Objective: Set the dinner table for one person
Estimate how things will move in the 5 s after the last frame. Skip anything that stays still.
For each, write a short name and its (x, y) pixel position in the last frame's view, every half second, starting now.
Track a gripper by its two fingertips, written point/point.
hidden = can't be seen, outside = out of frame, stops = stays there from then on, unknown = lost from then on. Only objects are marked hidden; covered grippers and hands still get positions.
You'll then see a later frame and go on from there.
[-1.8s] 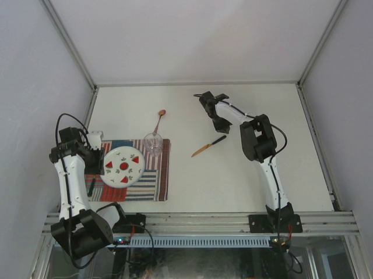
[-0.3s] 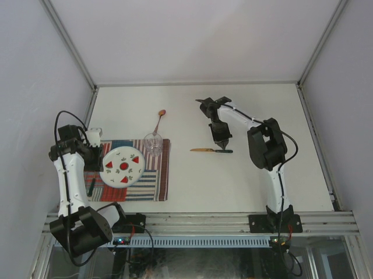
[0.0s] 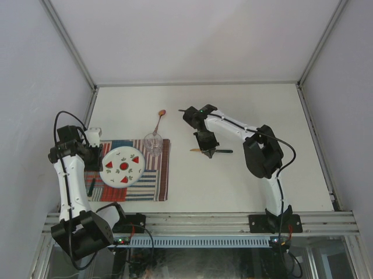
gold knife with dark green handle: (212, 151) (212, 151) (212, 151) (210, 158) (210, 158) (210, 158) (210, 158) (210, 158) (209, 159) stops
robot's right gripper: (212, 156)/(212, 156) (225, 141)/(226, 141) (223, 150)/(223, 150) (199, 169)/(199, 169) (212, 159)/(213, 158) (230, 170)/(231, 170) (231, 170)/(231, 169) (229, 163)/(230, 163) (221, 169)/(222, 169) (207, 175)/(208, 175) (212, 169)/(213, 169)

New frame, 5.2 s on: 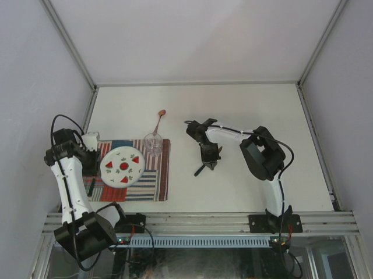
gold knife with dark green handle: (209, 162) (207, 161) (206, 161) (204, 160) (202, 160) (201, 159) (201, 159) (201, 159) (194, 162) (180, 169) (166, 165)
robot's left gripper: (93, 175)/(100, 175) (94, 173)/(100, 173) (92, 169)/(98, 168) (91, 169)/(98, 168) (91, 169)/(98, 168) (91, 168)/(97, 168) (91, 175)/(99, 175) stops
robot's right gripper: (213, 168)/(213, 168) (217, 158)/(217, 158) (216, 148)/(216, 148) (209, 146)/(209, 146) (206, 145)/(206, 145) (203, 141)/(216, 141) (197, 177)/(209, 175) (203, 168)/(210, 166) (203, 167)/(203, 167) (184, 177)/(184, 176) (167, 171)/(168, 171)

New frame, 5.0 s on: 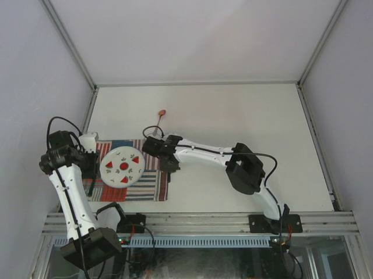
gold knife with dark green handle: (167, 164) (155, 169) (158, 173) (156, 174) (152, 173) (147, 173) stops
clear drinking glass: (152, 144) (139, 140) (140, 137) stops
robot's left gripper: (92, 176)/(99, 176) (92, 177)/(99, 177) (92, 177)/(99, 178) (92, 177)/(99, 178) (91, 178)/(98, 178) (92, 177)/(99, 177) (96, 164)/(102, 163) (117, 145)/(124, 144) (126, 129)/(132, 128) (129, 131)/(134, 130) (132, 129)/(136, 128)
robot's right gripper: (169, 172)/(170, 172) (156, 176)/(156, 176) (163, 181)/(163, 181) (150, 182)/(150, 182) (147, 182)/(148, 182) (143, 181)/(150, 181) (156, 168)/(164, 168) (197, 144)/(205, 145) (207, 151)/(215, 152) (211, 148)/(218, 149) (210, 149)/(217, 150)

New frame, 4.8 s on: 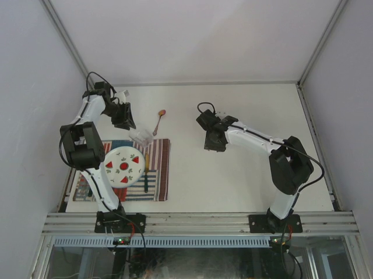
clear drinking glass: (141, 136) (142, 136) (142, 136) (142, 137) (143, 136) (145, 133) (148, 131) stops
robot's left gripper: (131, 129)/(136, 128) (135, 127)/(135, 127) (134, 128)/(134, 128) (138, 127)/(138, 127) (131, 129)/(136, 128) (136, 134)/(140, 133) (132, 129)/(136, 129) (133, 124)/(137, 123) (138, 126)/(142, 125) (138, 122)/(142, 121) (139, 125)/(142, 124)
robot's right gripper: (211, 149)/(218, 149) (210, 150)/(216, 150) (210, 149)/(216, 150) (211, 148)/(216, 148) (213, 150)/(219, 150) (215, 153)/(221, 153) (207, 149)/(212, 149) (200, 141)/(206, 141) (204, 150)/(210, 150) stops

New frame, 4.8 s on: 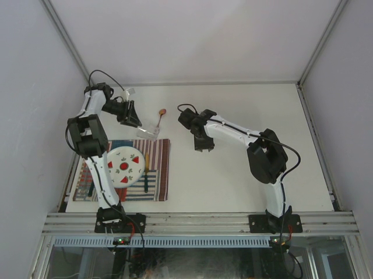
clear drinking glass: (148, 131) (152, 132) (158, 133) (162, 133) (162, 133) (160, 134) (158, 137) (157, 141) (155, 145) stops
robot's left gripper: (139, 126)/(142, 125) (144, 125)/(147, 124) (155, 130)/(158, 129) (147, 128)/(150, 128) (115, 132)/(121, 133) (111, 143)/(117, 143) (112, 143)/(117, 143) (113, 143)/(119, 143) (114, 145)/(120, 145) stops
robot's right gripper: (203, 150)/(209, 150) (203, 152)/(209, 151) (205, 154)/(211, 154) (192, 137)/(197, 137) (169, 130)/(175, 131) (171, 137)/(172, 137) (164, 140)/(165, 140) (164, 143)/(165, 143) (163, 151)/(164, 151) (162, 146)/(169, 147) (160, 142)/(173, 142)

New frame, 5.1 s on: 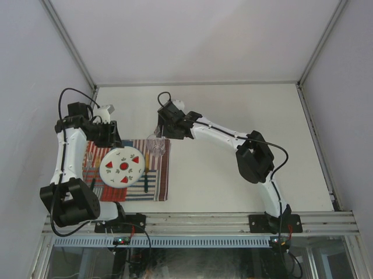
robot's left gripper: (117, 146)/(124, 146) (124, 142)/(131, 142) (142, 138)/(149, 139) (145, 138)/(151, 139) (151, 141)/(151, 141) (150, 141)/(150, 141) (146, 140)/(146, 140) stops
robot's right gripper: (159, 135)/(172, 136) (178, 137)/(192, 138) (189, 147)/(203, 148) (192, 147)/(206, 148) (194, 151)/(207, 152) stops

